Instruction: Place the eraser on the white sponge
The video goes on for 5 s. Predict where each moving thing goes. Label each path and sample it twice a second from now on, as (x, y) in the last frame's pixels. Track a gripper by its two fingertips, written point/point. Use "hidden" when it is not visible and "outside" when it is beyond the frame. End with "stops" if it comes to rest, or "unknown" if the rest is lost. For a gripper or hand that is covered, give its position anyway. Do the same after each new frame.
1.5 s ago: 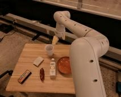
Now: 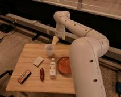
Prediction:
robot's right gripper: (54, 47)/(62, 41) (54, 47)/(62, 41) (54, 47)/(62, 41) (53, 47)/(61, 41) (45, 55)/(53, 47) (33, 65)/(41, 54) (24, 72)/(31, 59) (25, 72)/(31, 61) (25, 72)/(31, 61) (20, 78)/(23, 65) (19, 82)/(19, 69)

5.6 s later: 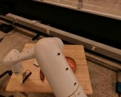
black eraser with orange label: (25, 77) (25, 77) (25, 77) (25, 76) (23, 76) (24, 71) (29, 67) (33, 63) (36, 61) (36, 60) (35, 59)
robot's right gripper: (20, 84)/(21, 72) (22, 84)/(23, 72) (23, 84)/(24, 72) (24, 82)/(24, 76) (22, 79)/(22, 78) (23, 73)/(23, 72) (29, 66)/(29, 65) (34, 63)/(34, 63) (35, 64)/(36, 61) (34, 65)/(37, 56) (33, 65)/(37, 55)

